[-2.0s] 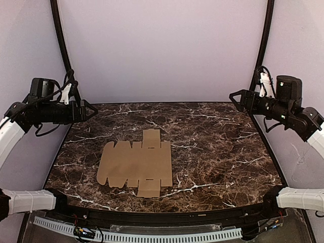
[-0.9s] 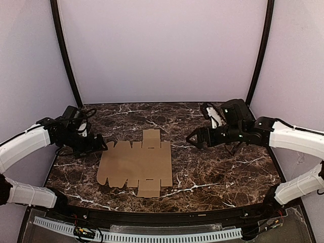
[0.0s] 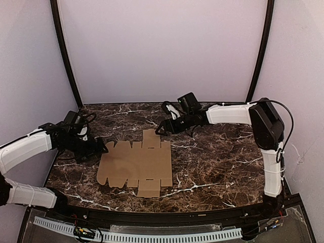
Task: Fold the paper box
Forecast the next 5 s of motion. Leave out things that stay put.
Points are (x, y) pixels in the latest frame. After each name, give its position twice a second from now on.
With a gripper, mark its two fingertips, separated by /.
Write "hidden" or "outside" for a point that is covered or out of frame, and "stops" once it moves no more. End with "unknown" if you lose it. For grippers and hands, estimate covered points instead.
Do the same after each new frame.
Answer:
brown cardboard box blank: (137, 163) (137, 163) (136, 164) (137, 163) (138, 162) (141, 160) (137, 148) (135, 151) (133, 149) (133, 151) (133, 155)
robot's left gripper: (91, 159)/(108, 151) (88, 147)/(106, 139) (86, 144)/(103, 137) (86, 136)/(104, 130) (96, 120)/(112, 118) (119, 101)/(129, 102) (131, 99)/(134, 101) (133, 100)/(134, 101) (133, 101)/(134, 103) (135, 106)/(135, 107) (135, 109)/(135, 109)
robot's right gripper: (157, 133)/(167, 130) (154, 136)/(161, 135) (154, 134)/(157, 133) (155, 134)/(155, 134) (154, 115)/(154, 115) (157, 116)/(157, 116) (150, 102)/(150, 102) (147, 105)/(147, 105) (144, 104)/(144, 104) (144, 104)/(144, 104) (146, 111)/(149, 105)

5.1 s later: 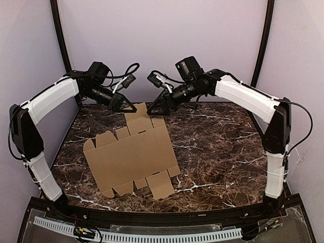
brown cardboard box blank: (133, 156) (138, 149) (149, 142) (153, 141) (154, 140) (153, 141) (153, 145) (154, 152) (155, 160) (156, 164) (155, 167)
robot's left gripper: (135, 111)/(135, 111) (128, 101)/(128, 101) (125, 102)/(126, 102) (118, 104)/(118, 104) (116, 104)/(116, 104) (117, 105)/(117, 105) (117, 107)/(117, 107) (114, 116)/(118, 113) (106, 117)/(115, 113) (123, 125)/(130, 120) (133, 121)/(137, 117)
robot's right gripper: (149, 114)/(153, 106) (175, 122)/(180, 112) (184, 113)/(186, 103) (178, 103)/(177, 97) (173, 111)/(171, 108) (173, 113)/(172, 111) (173, 115)/(173, 115) (171, 121)/(171, 121) (167, 133)/(168, 133) (168, 143)/(168, 143) (165, 142)/(165, 142)

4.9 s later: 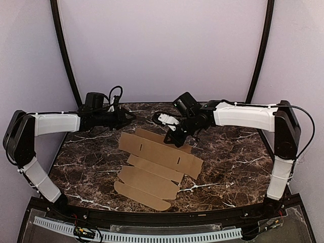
robot's left gripper: (131, 122)/(136, 117) (139, 121)/(139, 121) (138, 128)/(138, 127) (141, 129)/(141, 129) (147, 130)/(147, 130) (151, 130)/(151, 130) (152, 130)/(152, 130) (140, 133)/(140, 133) (128, 150)/(128, 150) (128, 156)/(128, 156) (131, 157)/(131, 157)

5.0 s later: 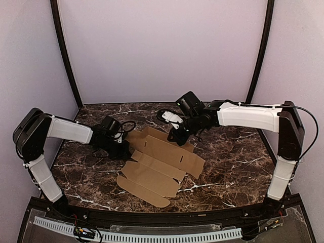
brown cardboard box blank: (157, 166) (157, 166) (155, 167) (153, 167) (154, 167) (154, 167) (156, 169) (158, 170) (158, 170) stops
robot's left gripper: (132, 157)/(132, 157) (136, 155)/(136, 155) (140, 155)/(140, 155) (137, 156)/(137, 156) (128, 151)/(128, 151) (128, 156)/(128, 156) (131, 157)/(131, 157) (136, 159)/(136, 159) (140, 160)/(140, 160) (144, 162)/(144, 162) (146, 166)/(146, 166)
robot's right gripper: (168, 140)/(168, 139) (168, 140)/(168, 140) (168, 143)/(168, 143) (167, 143)/(167, 143) (168, 145)/(168, 145) (168, 145)/(168, 145) (168, 144)/(168, 144) (168, 144)/(168, 144) (168, 145)/(169, 145) stops

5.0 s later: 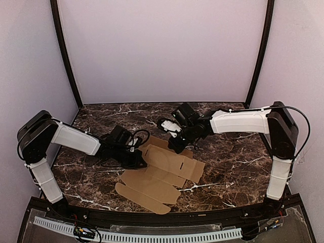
brown cardboard box blank: (158, 173) (157, 173) (158, 172) (160, 172) (160, 174) (162, 168) (165, 172) stops
robot's left gripper: (146, 166)/(146, 166) (146, 166)/(146, 166) (140, 150)/(141, 150) (118, 139)/(119, 139) (110, 148)/(111, 148) (112, 152)/(112, 152) (115, 143)/(115, 143) (134, 137)/(134, 137) (135, 153)/(135, 153) (142, 161)/(142, 161) (141, 162)/(141, 162)
robot's right gripper: (170, 147)/(170, 147) (169, 147)/(169, 146) (171, 147)/(171, 147) (171, 148)/(171, 148) (168, 148)/(168, 148) (167, 145)/(167, 145) (169, 152)/(169, 152) (167, 152)/(167, 151) stops

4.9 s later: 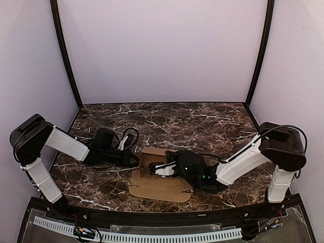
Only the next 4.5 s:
robot's left gripper: (141, 162)/(141, 162) (142, 162)/(142, 162) (138, 168)/(140, 168) (137, 167)/(140, 167) (136, 168)/(139, 168) (138, 167)/(140, 168) (139, 166)/(143, 167) (142, 165)/(146, 166) (141, 159)/(146, 161) (143, 158)/(147, 160)
robot's right gripper: (166, 153)/(166, 152) (167, 155)/(167, 155) (167, 157)/(167, 157) (166, 157)/(166, 157) (165, 156)/(165, 156) (165, 156)/(165, 156) (165, 157)/(165, 157) stops

